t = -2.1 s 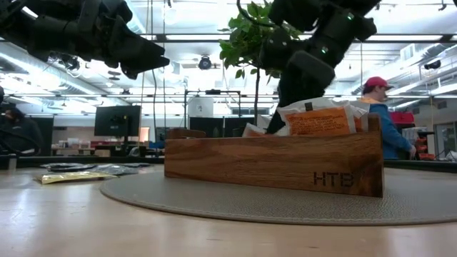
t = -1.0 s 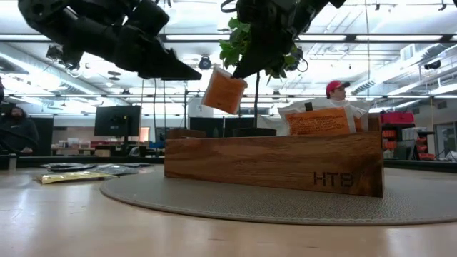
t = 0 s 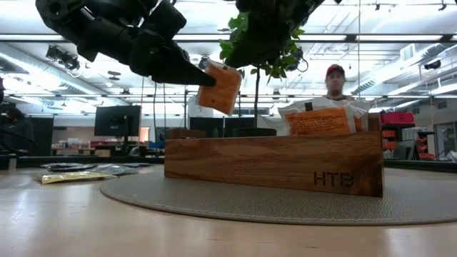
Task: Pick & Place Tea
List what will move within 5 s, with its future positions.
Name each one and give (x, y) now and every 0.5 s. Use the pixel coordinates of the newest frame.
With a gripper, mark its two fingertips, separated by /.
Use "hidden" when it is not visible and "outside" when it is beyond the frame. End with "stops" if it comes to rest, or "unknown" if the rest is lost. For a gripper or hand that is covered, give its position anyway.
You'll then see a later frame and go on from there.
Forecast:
orange tea packet: (219, 87) (224, 74) (226, 66) (234, 68) (272, 67) (295, 77) (313, 90) (331, 102) (334, 106) (332, 107) (328, 110)
robot's left gripper: (214, 82)/(214, 82) (219, 61)/(219, 61) (220, 60)/(220, 60) (220, 60)/(220, 58) (203, 51)/(201, 46) (171, 42)/(167, 35) (167, 40)/(162, 34) (166, 41)/(162, 34) (166, 44)/(162, 37) stops
robot's right gripper: (231, 64)/(231, 67) (238, 52)/(241, 55) (229, 46)/(232, 51) (236, 53)/(236, 53) (276, 50)/(276, 50) (315, 42)/(315, 42) (332, 60)/(332, 60) (330, 87)/(330, 87) (325, 100)/(325, 100) (335, 87)/(335, 87) (327, 98)/(327, 98)

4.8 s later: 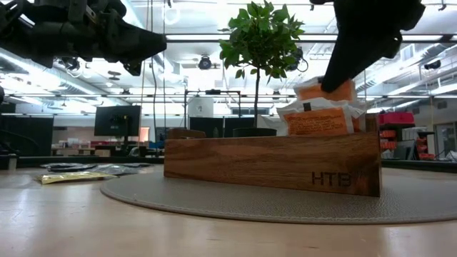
orange tea packet: (327, 105) (330, 118) (331, 124) stops
dark blackcurrant tea packet: (114, 170) (114, 170) (114, 170) (114, 170) (114, 170) (114, 170) (114, 170) (115, 170) (117, 170) (120, 169) (127, 159)
robot's left gripper: (166, 46)/(162, 39) (166, 49)/(162, 42) (166, 49)/(162, 42) (165, 53)/(161, 47) (163, 66)/(158, 60) (147, 105)/(143, 99) (129, 130)/(126, 126) (128, 154)/(121, 150) (123, 173)/(113, 173) (120, 174)/(116, 174) (132, 160)/(132, 160)
robot's right gripper: (326, 90)/(326, 90) (334, 104)/(334, 104) (333, 121)/(334, 122) (329, 104)/(333, 105) (310, 80)/(316, 80) (297, 54)/(306, 55) (289, 45)/(301, 46) (286, 41)/(298, 43) (285, 41)/(298, 43) stops

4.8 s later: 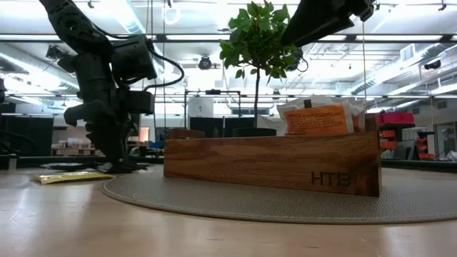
dark blackcurrant tea packet: (123, 167) (132, 147) (164, 102) (184, 67) (188, 54) (190, 50) (193, 50) (209, 54) (244, 63) (256, 62) (262, 81)
robot's left gripper: (122, 170)/(122, 170) (138, 148)/(138, 148) (175, 92)/(175, 92) (186, 59)/(186, 59) (187, 50)/(187, 50) (188, 44)/(189, 44) (189, 43)/(189, 43) (186, 49)/(189, 50) (185, 45)/(184, 40) (168, 37)/(160, 26) (137, 34)/(123, 20)
robot's right gripper: (282, 43)/(296, 44) (278, 43)/(292, 45) (254, 35)/(269, 40) (210, 21)/(227, 34) (196, 23)/(211, 38) (193, 31)/(208, 47) (199, 38)/(199, 39) (219, 37)/(219, 37) (257, 46)/(257, 46) (271, 33)/(271, 33) (263, 63)/(263, 63)

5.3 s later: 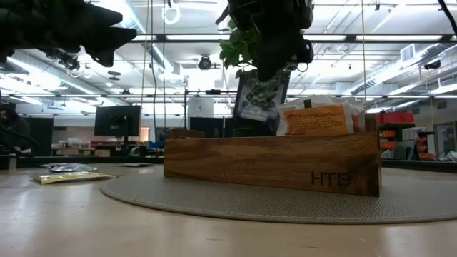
dark blackcurrant tea packet: (261, 99) (270, 120) (273, 131) (276, 141) stops
robot's left gripper: (136, 33)/(122, 18) (136, 37)/(122, 24) (136, 40)/(122, 26) (136, 40)/(122, 26) (137, 44)/(124, 31) (128, 101)/(121, 94) (125, 97)/(122, 91) (123, 95)/(119, 90) (85, 135)/(79, 133) (72, 152)/(68, 152) (61, 170)/(55, 172)
robot's right gripper: (264, 80)/(264, 80) (270, 101)/(270, 101) (269, 122)/(269, 122) (272, 121)/(275, 123) (263, 87)/(271, 94) (259, 66)/(267, 65) (263, 71)/(269, 69) outside/(294, 1) (328, 21)/(328, 22) (332, 43)/(331, 44) (327, 48)/(327, 50)

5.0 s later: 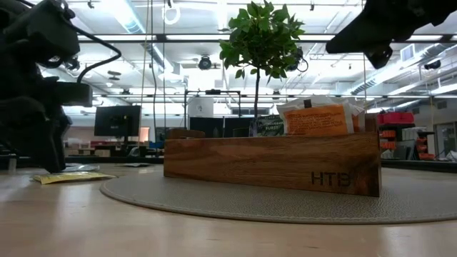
black tea packet with barcode: (75, 168) (76, 169) (76, 169) (75, 169) (79, 167) (94, 157) (112, 127) (135, 95) (148, 81) (151, 78) (156, 75)
robot's left gripper: (61, 170)/(55, 172) (83, 141)/(75, 140) (70, 165)/(60, 170) (64, 177)/(55, 181) (62, 175)/(62, 175) (80, 148)/(80, 148) (101, 103)/(101, 103) (129, 61)/(129, 61) (133, 59)/(133, 59) (138, 55)/(138, 55) (142, 52)/(142, 52)
robot's right gripper: (327, 48)/(327, 50) (324, 53)/(324, 63) (319, 58)/(320, 71) (317, 53)/(317, 66) (317, 51)/(316, 65) (313, 43)/(312, 55) (299, 27)/(297, 38) (268, 21)/(266, 34) (200, 29)/(205, 39) (165, 32)/(172, 43) (162, 45)/(169, 55)

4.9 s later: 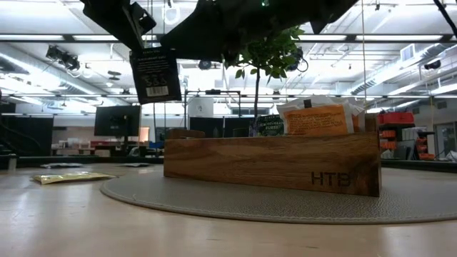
black tea packet with barcode: (156, 76) (159, 74) (171, 74) (212, 65) (255, 64) (262, 89) (265, 105) (254, 128) (246, 141) stops
robot's left gripper: (141, 53)/(141, 53) (145, 48)/(145, 48) (155, 39)/(150, 35) (161, 23)/(156, 17) (155, 25)/(151, 21) outside (163, 19)/(159, 14) (161, 23)/(157, 18) (161, 25)/(157, 20) (159, 77)/(159, 75) (149, 112)/(153, 110)
robot's right gripper: (162, 44)/(169, 54) (168, 58)/(169, 59) (179, 62)/(179, 62) (221, 36)/(221, 36) (265, 46)/(265, 46) (270, 77)/(270, 77) (271, 93)/(271, 93) (273, 101)/(277, 103) (270, 96)/(279, 100) (269, 78)/(279, 82) (268, 79)/(278, 83)

